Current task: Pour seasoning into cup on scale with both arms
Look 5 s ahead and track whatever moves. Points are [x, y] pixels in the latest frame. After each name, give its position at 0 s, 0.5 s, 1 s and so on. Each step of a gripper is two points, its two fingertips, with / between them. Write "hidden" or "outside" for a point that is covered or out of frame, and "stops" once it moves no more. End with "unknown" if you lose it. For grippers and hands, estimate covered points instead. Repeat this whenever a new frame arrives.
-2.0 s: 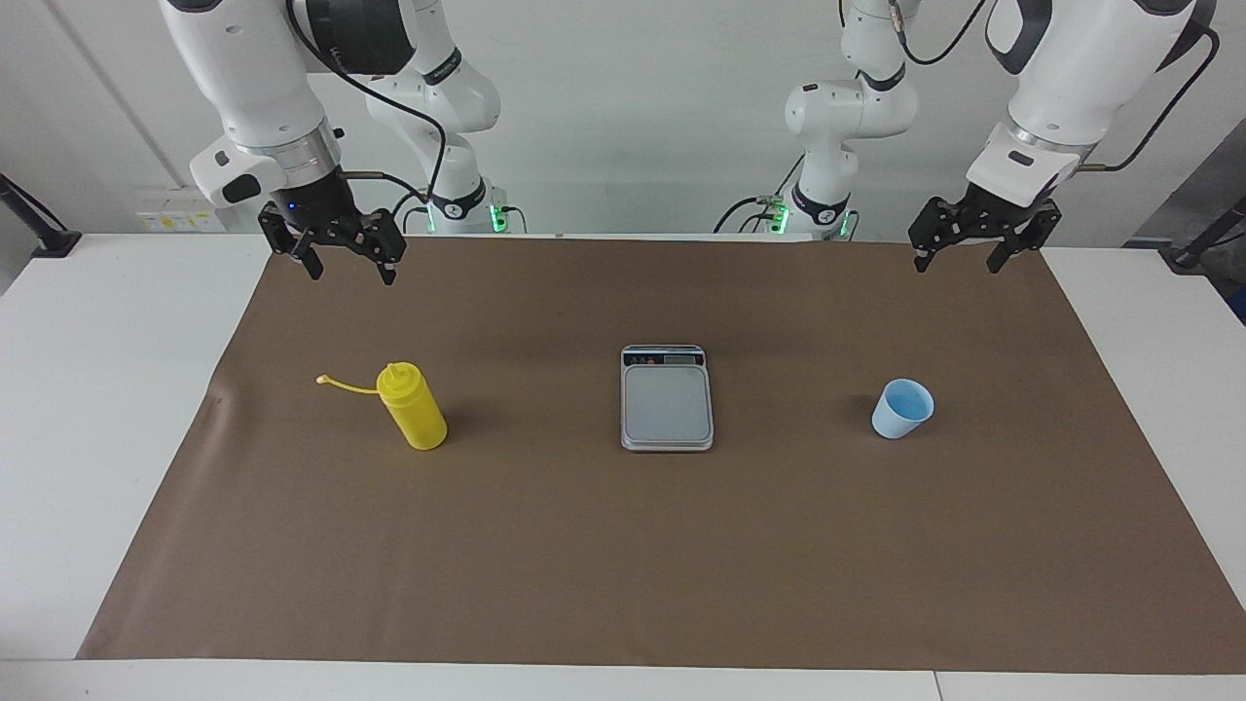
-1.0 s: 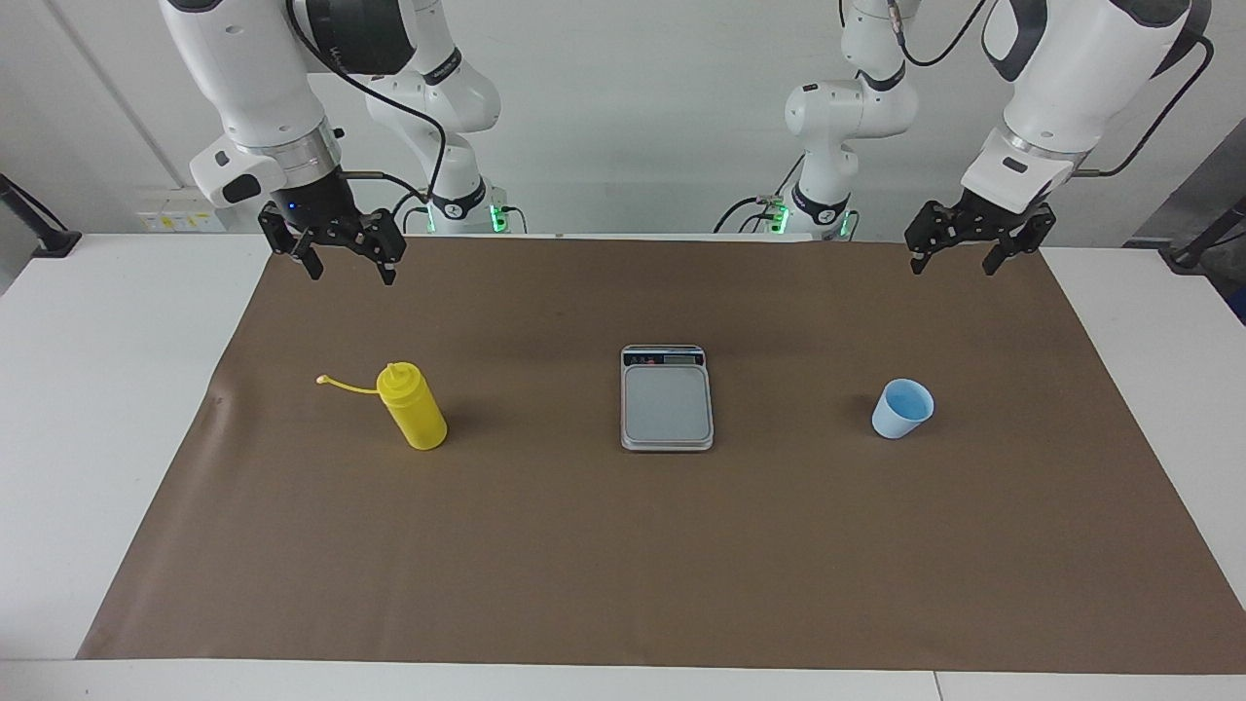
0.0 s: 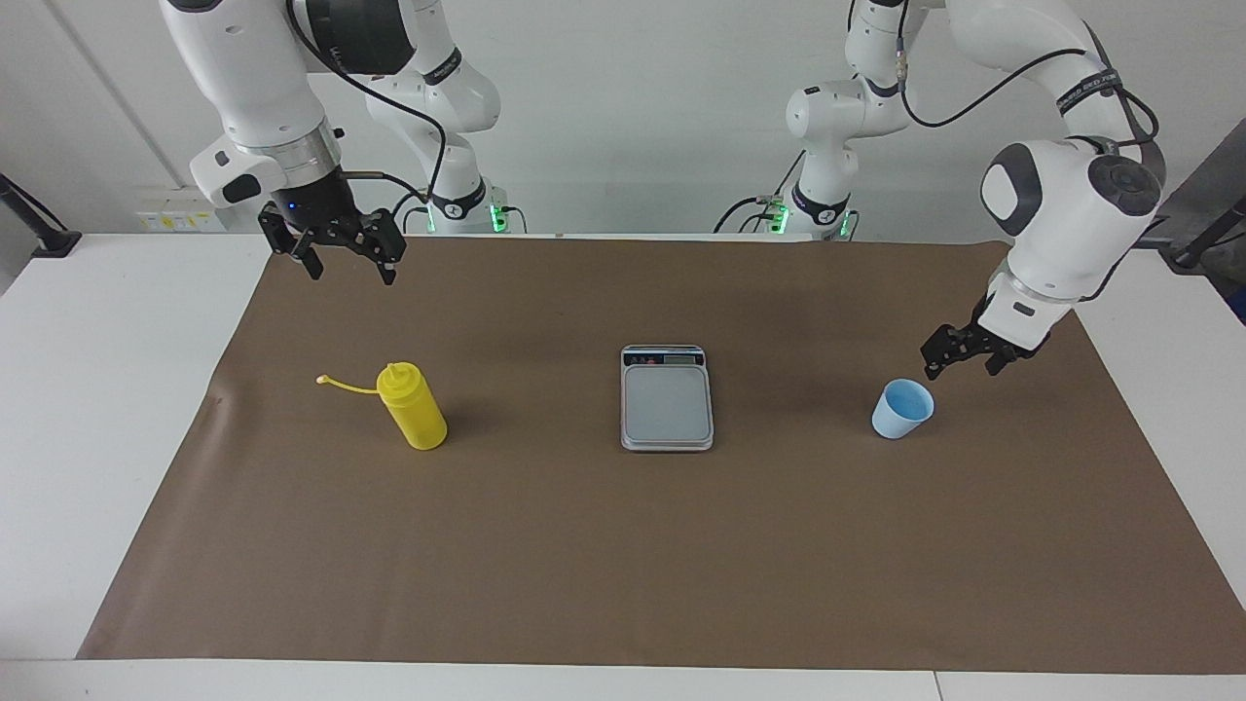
blue plastic cup: [901, 409] [901, 409] [901, 409] [901, 409] [899, 403] [888, 383] [825, 371] [721, 369] [673, 377] stops
robot's left gripper: [936, 373]/[993, 368] [918, 387]/[970, 381] [903, 394]/[952, 388] [901, 404]/[940, 398] [920, 405]/[922, 405] [925, 389]/[927, 388] [840, 372]/[843, 371] [734, 370]/[736, 369] [690, 378]/[692, 377] [689, 381]/[691, 381] [680, 385]/[695, 382]

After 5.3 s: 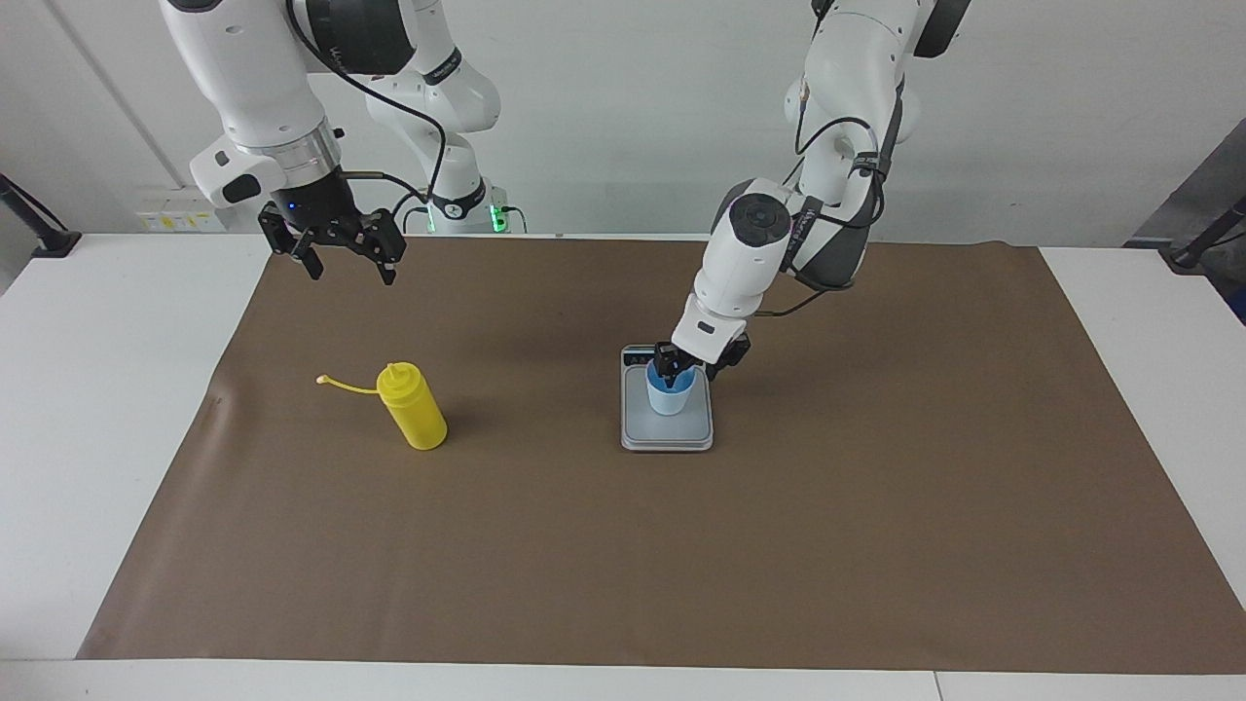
yellow squeeze bottle: [411, 405] [411, 405] [411, 405] [411, 405] [411, 405] [411, 405] [411, 405] [411, 405] [411, 405] [421, 409] [442, 414]
robot's left gripper: [671, 385]/[706, 379] [697, 378]/[750, 368] [777, 342]/[836, 336] [858, 314]/[920, 309] [893, 307]/[955, 301] [909, 283]/[975, 281] [944, 266]/[1013, 266] [928, 269]/[996, 270] [925, 259]/[992, 262] stops
robot's right gripper: [320, 274]/[388, 280] [320, 274]/[388, 280] [320, 274]/[388, 280] [312, 274]/[380, 280] [306, 315]/[371, 298] [316, 349]/[370, 315] [338, 393]/[379, 351] [370, 418]/[406, 374] [402, 429]/[435, 384] [419, 432]/[447, 393] [443, 436]/[462, 409]

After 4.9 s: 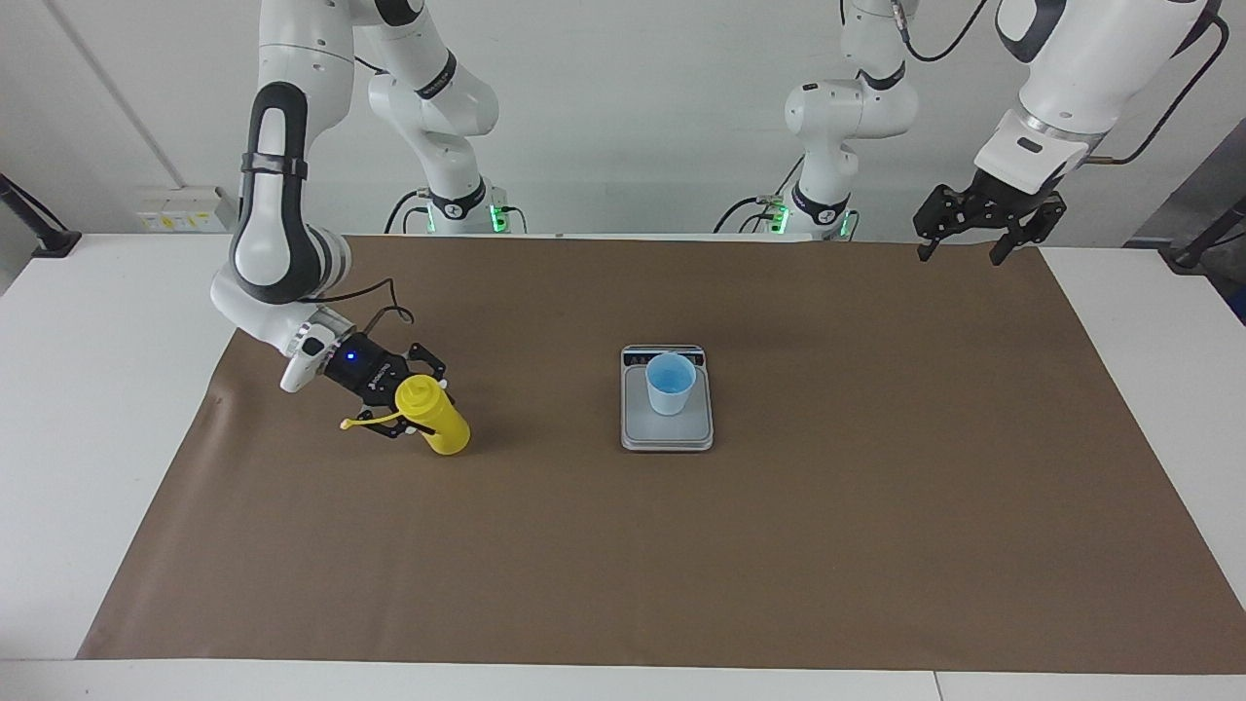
yellow squeeze bottle: [432, 415] [483, 413] [541, 411] [566, 408] [573, 403] [584, 396] [590, 388] [595, 389] [600, 389] [598, 389] [589, 388]
robot's right gripper: [436, 435]/[456, 406] [487, 436]/[508, 409] [561, 431]/[580, 409] [578, 431]/[592, 410] [590, 421]/[590, 404] [604, 409]/[594, 396] [608, 401]/[596, 391] [625, 401]/[610, 395] [618, 406]/[602, 401] [618, 405]/[602, 400] [604, 405]/[591, 402]

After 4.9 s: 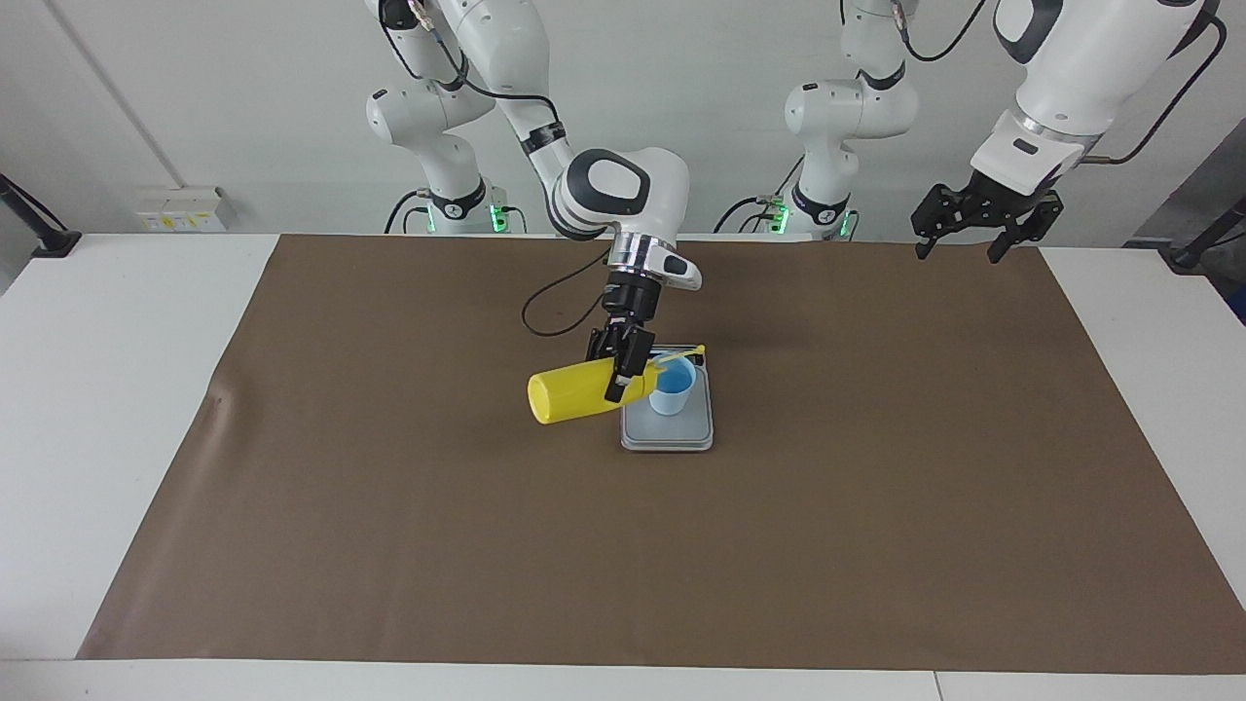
yellow squeeze bottle: [592, 389] [576, 384] [547, 374] [509, 370] [461, 382] [423, 387] [413, 384] [423, 382] stops
robot's right gripper: [614, 404]/[599, 401] [591, 399]/[584, 394] [558, 393]/[562, 383] [517, 392]/[527, 377] [468, 405]/[485, 384] [427, 410]/[446, 386] [420, 403]/[438, 380] [430, 400]/[448, 378] [436, 400]/[456, 376] [418, 406]/[455, 364] [394, 397]/[426, 357]

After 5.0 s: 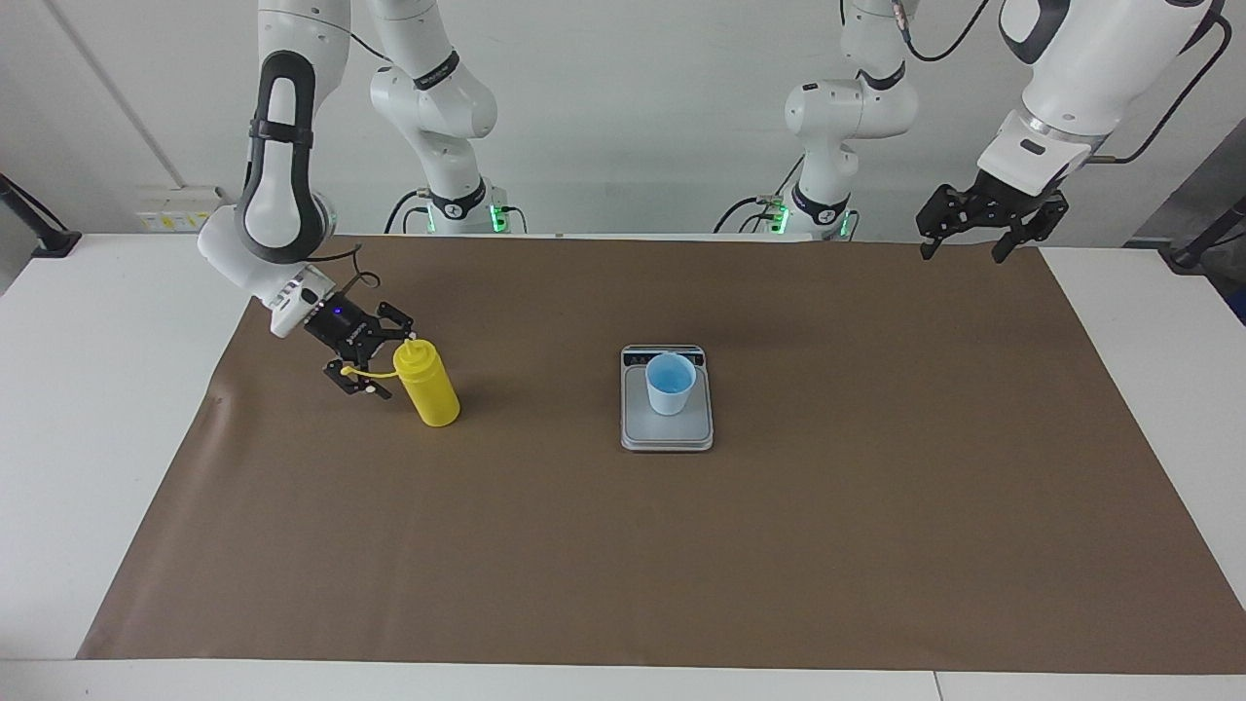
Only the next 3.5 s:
robot's right gripper: [392, 397]/[423, 356] [347, 389]/[380, 348] [333, 356]/[374, 315] [347, 330]/[400, 297] [365, 304]/[428, 286] [336, 293]/[406, 288] [337, 282]/[406, 277] [338, 281]/[407, 276]

